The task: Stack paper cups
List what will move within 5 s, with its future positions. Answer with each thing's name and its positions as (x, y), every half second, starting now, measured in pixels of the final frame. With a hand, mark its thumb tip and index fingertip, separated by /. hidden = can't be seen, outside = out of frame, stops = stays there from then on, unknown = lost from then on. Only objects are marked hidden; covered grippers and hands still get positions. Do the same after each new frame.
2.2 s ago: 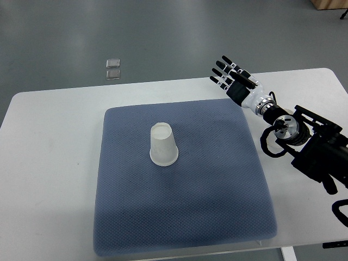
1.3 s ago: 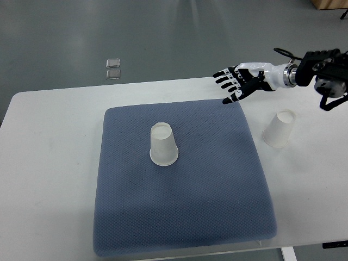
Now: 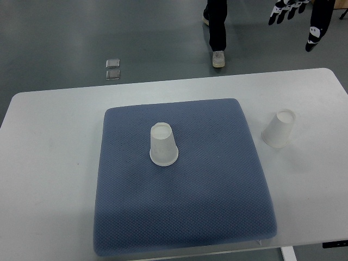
white paper cup: (279, 129) (279, 129) (279, 129) (279, 129) (279, 129) (278, 128) (284, 109) (298, 68) (273, 52) (203, 61) (163, 83)
five-fingered robot hand: (308, 51)/(270, 24) (301, 95)/(273, 69) (291, 122)/(271, 95) (288, 132)/(270, 106) (290, 135)/(273, 109) (288, 131)/(274, 110) (294, 108)/(280, 93) (312, 65)/(293, 50) (288, 47)/(267, 32) (216, 57)/(194, 40) (174, 79)/(153, 61)

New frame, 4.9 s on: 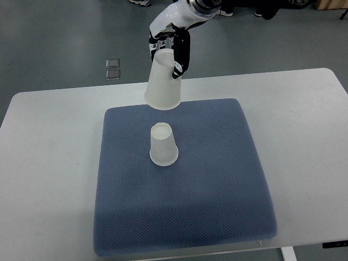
white paper cup: (164, 81) (162, 92) (161, 103) (160, 110) (160, 113) (160, 115) (163, 118) (163, 131) (163, 140) stops
five-fingered robot hand: (175, 77)/(153, 59) (173, 88)/(152, 71) (172, 99)/(152, 83) (171, 107)/(152, 92) (170, 110)/(153, 95) (171, 113)/(154, 97) (174, 116)/(156, 99) (175, 117)/(156, 101) (164, 112)/(148, 94) (179, 105)/(162, 82) (216, 97)/(193, 69)

